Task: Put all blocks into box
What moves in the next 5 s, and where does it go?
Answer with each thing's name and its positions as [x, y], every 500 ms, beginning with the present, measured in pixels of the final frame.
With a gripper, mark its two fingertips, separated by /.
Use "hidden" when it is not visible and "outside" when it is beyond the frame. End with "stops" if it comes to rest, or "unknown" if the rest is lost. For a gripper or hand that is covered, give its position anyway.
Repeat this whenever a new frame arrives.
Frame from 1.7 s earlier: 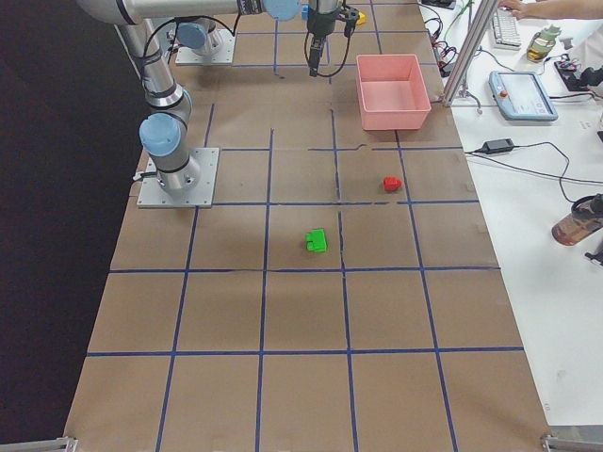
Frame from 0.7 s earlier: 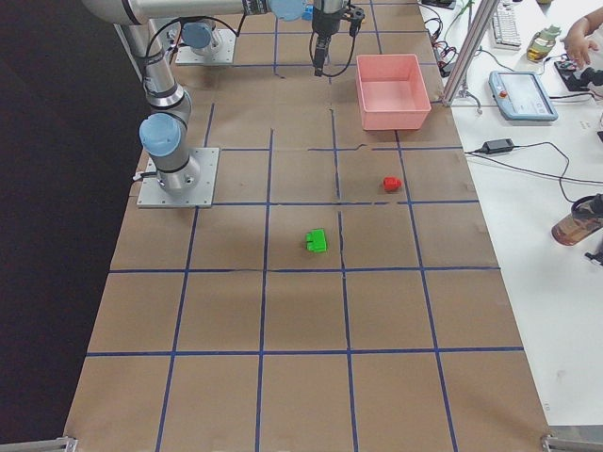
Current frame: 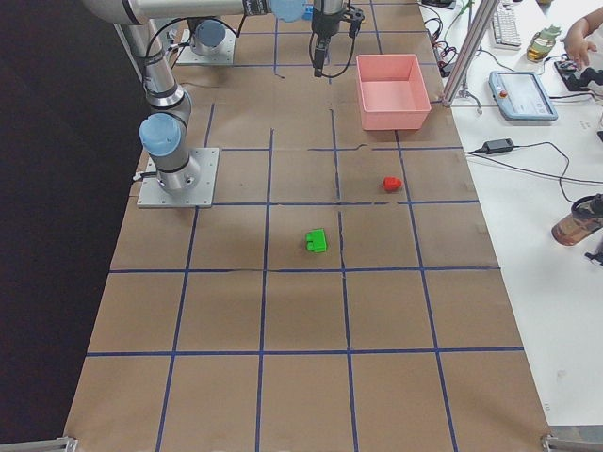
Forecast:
green block: [317, 241] [317, 241] [317, 241] [317, 241] [317, 241] [317, 241] [317, 241] [317, 241] [317, 241] [333, 223] [357, 197]
blue block: [315, 13] [315, 13] hidden hidden hidden [326, 12] [351, 19] [370, 39] [373, 73] hidden hidden
robot's left gripper: outside outside [324, 0]/[317, 8] [321, 11]/[314, 18] [319, 14]/[315, 19] [332, 10]/[330, 13] [358, 15]/[357, 19] [379, 37]/[378, 42] [381, 59]/[379, 65] [385, 44]/[381, 56] [381, 9]/[379, 21]
robot's right gripper: [323, 59]/[318, 77] [327, 63]/[322, 82] [333, 93]/[330, 114] [329, 137]/[329, 162] [331, 186]/[332, 213] [327, 208]/[329, 235] [315, 222]/[317, 247] [311, 230]/[312, 255] [311, 229]/[312, 254] [315, 234]/[316, 252] [340, 224]/[343, 242]

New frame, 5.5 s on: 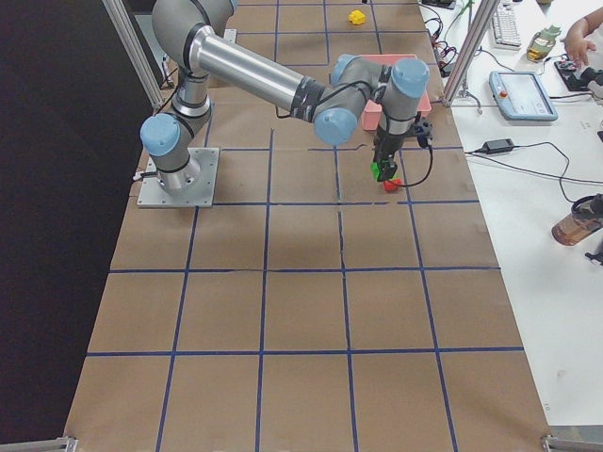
green block: [382, 170] [385, 143] [389, 115] [391, 101] [391, 113] hidden hidden hidden hidden hidden hidden
red block: [392, 184] [392, 184] [392, 184] [392, 184] [392, 184] [392, 184] [392, 184] [392, 184] [393, 184] [394, 184] [395, 156]
yellow block: [357, 17] [357, 17] [357, 17] [358, 16] [359, 13] [366, 24] [373, 36] [381, 47] [377, 60] [373, 72] [371, 76]
robot's left gripper: outside/[365, 5] [367, 3]/[356, 11] [364, 15]/[352, 23] [360, 18]/[349, 25] [360, 16]/[352, 22] [362, 13]/[357, 20] [374, 27]/[373, 35] [381, 48]/[381, 56] [380, 50]/[379, 63] [359, 19]/[359, 31] outside
robot's right gripper: [376, 166]/[380, 183] [387, 100]/[389, 115] [387, 81]/[388, 94] [386, 91]/[387, 104] [390, 82]/[390, 101] [397, 81]/[398, 101] [406, 121]/[410, 141] [400, 161]/[405, 182] [395, 173]/[399, 192] [395, 183]/[397, 190] [408, 170]/[410, 178]

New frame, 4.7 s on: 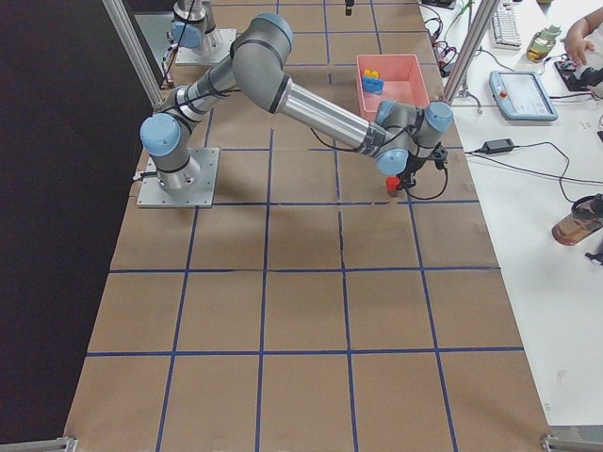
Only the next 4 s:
red block: [394, 184] [396, 142] [398, 101] [393, 92] [388, 96] hidden hidden hidden hidden
robot's left gripper: [349, 6]/[349, 18] outside outside stops
robot's right gripper: [397, 181]/[399, 189] [412, 158]/[414, 166] [410, 104]/[411, 111] [396, 86]/[396, 92] [392, 96]/[392, 103] [395, 83]/[396, 99] [386, 66]/[388, 83] [354, 56]/[355, 74] [327, 62]/[325, 80]

